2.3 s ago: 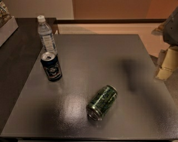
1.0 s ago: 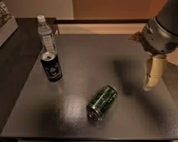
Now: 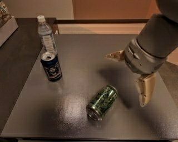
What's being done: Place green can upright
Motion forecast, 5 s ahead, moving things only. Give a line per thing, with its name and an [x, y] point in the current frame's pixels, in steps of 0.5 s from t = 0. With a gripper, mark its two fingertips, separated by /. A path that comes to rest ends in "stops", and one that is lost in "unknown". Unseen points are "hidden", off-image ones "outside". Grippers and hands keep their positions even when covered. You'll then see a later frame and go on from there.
green can: [102, 103] [102, 103] [102, 103] [102, 103] [102, 103] [102, 104] [100, 96] [99, 85] [101, 74] [104, 68] [104, 62]
robot gripper: [106, 57]/[142, 106] [97, 67]/[140, 111] [90, 76]/[136, 115] [89, 80]/[132, 117] [92, 86]/[123, 115] [95, 91]/[115, 111] [95, 83]/[113, 101] [95, 72]/[112, 89] [96, 61]/[112, 77] [98, 56]/[113, 70] [98, 50]/[112, 63]

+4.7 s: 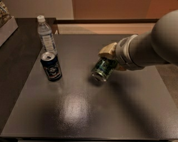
green can: [105, 67] [103, 60] [101, 54] [100, 50] [99, 50] [101, 46] [103, 41] [107, 44] [110, 47] [114, 50] [116, 54]
robot gripper: [99, 54]/[113, 68] [98, 48]/[111, 61] [97, 41]/[108, 53] [95, 37]/[106, 48] [93, 38]/[105, 48] [94, 34]/[105, 42] [94, 29]/[106, 36] [97, 35]/[109, 39] [100, 41]/[115, 40] [103, 46]/[120, 40] [105, 52]/[124, 42]

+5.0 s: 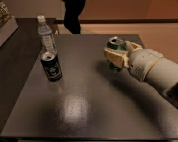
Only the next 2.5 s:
green can: [116, 54] [117, 59] [117, 63] [117, 65] [117, 68] [116, 69]
robot gripper: [105, 52]/[124, 42] [106, 56]/[125, 48] [107, 60]/[126, 52] [108, 62]/[127, 55] [108, 65]/[126, 58] [107, 66]/[126, 59]

